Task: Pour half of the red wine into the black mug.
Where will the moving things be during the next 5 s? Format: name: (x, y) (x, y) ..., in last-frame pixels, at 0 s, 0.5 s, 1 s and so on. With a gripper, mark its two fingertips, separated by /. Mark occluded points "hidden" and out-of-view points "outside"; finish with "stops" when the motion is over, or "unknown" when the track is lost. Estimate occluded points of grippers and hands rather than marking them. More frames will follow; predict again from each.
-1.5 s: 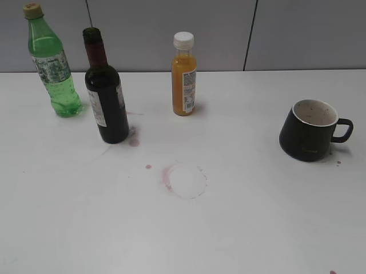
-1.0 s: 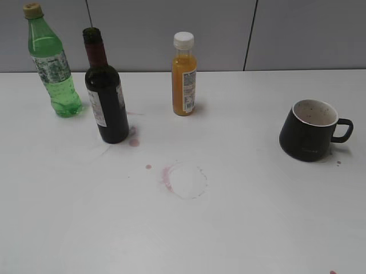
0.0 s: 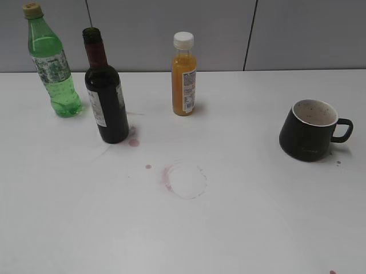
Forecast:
robot's right gripper: outside outside outside outside outside outside outside (365, 79)/outside (350, 94)/outside (347, 137)/outside (347, 134)/outside

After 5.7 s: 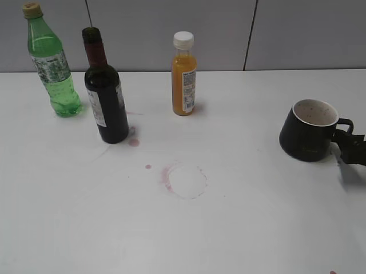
black mug: (311, 130) (311, 130) (311, 130) (316, 132) (314, 124) (284, 126) (240, 140) (196, 153) (176, 162) stops
robot's right gripper: (341, 133)/outside (337, 128)/outside (333, 126)/(361, 124) (339, 124)/(344, 124) (341, 106)/(345, 105) (280, 93)/(283, 92) (212, 107)/(213, 105) (171, 129)/(172, 127) (169, 136)/(170, 134) (171, 138)/(172, 136) (178, 135)/(182, 127)

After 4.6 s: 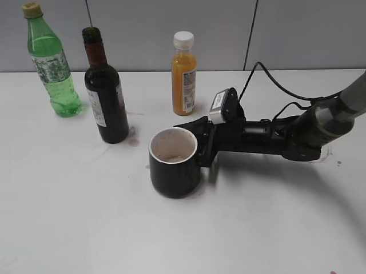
robot's right gripper: (174, 135)/(175, 133) (179, 136)/(184, 128) (207, 137)/(209, 127) (242, 118)/(243, 108) (293, 70)/(302, 64) (347, 48)/outside outside outside outside outside outside

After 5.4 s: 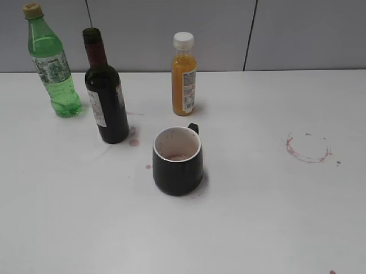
robot's left gripper: outside outside outside outside outside outside outside outside/(20, 47) (42, 85)/(77, 98) (59, 95)/(94, 107) (80, 97)/(112, 108)

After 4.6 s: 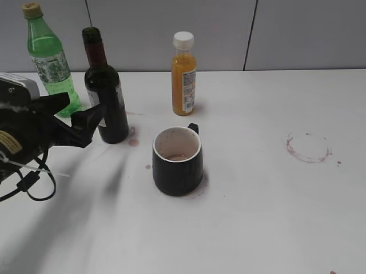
red wine bottle: (105, 92) (105, 92) (105, 92) (105, 92) (105, 91) (103, 91) (97, 80) (75, 80) (51, 86) (68, 105) (75, 109)
robot's left gripper: (61, 96)/(96, 107) (82, 96)/(113, 106) (93, 94)/(122, 103) (97, 84)/(126, 93) (100, 97)/(127, 104) (101, 97)/(124, 103) (97, 90)/(120, 96) (65, 90)/(92, 93) (42, 96)/(73, 104) (54, 111)/(84, 127) (45, 108)/(73, 130)

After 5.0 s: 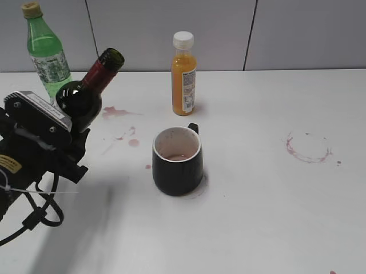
red wine bottle: (74, 109) (79, 111) (83, 109) (85, 107) (86, 111) (86, 114) stops
robot's left gripper: (45, 110)/(73, 131) (54, 103)/(76, 128) (56, 99)/(74, 125) (62, 91)/(76, 119) (65, 91)/(74, 119) (68, 92)/(72, 120) stops

